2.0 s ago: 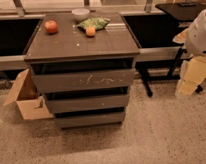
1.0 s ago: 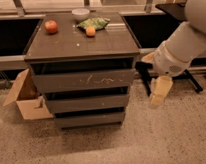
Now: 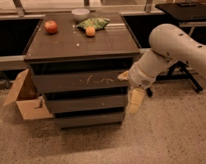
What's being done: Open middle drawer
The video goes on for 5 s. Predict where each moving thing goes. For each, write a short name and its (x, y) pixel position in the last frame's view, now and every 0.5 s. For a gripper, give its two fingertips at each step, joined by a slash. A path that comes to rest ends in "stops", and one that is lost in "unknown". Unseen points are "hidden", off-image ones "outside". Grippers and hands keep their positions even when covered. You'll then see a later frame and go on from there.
robot gripper: (118, 78)/(131, 115) (114, 83)/(127, 120) (110, 90)/(121, 127) (106, 96)/(117, 130) (106, 97)/(116, 129) (107, 96)/(117, 126) (107, 94)/(118, 122) (105, 92)/(116, 119) (105, 91)/(114, 117) (106, 92)/(111, 115) (107, 94)/(109, 112)

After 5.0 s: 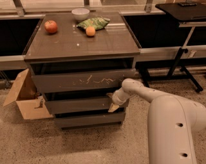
gray wooden drawer: (87, 102) (87, 105) (87, 108) (87, 108) (87, 108) (87, 108) (87, 108) (87, 109) (87, 111) (87, 115) (88, 116)
robot gripper: (107, 94)/(109, 112) (106, 100)/(108, 109) (106, 105)/(108, 110) (106, 104)/(107, 110) (105, 103)/(107, 111) (104, 98)/(110, 120) (104, 99)/(112, 126) (104, 104)/(109, 125) (105, 111)/(108, 125) (105, 118)/(107, 126) (105, 121)/(107, 126)

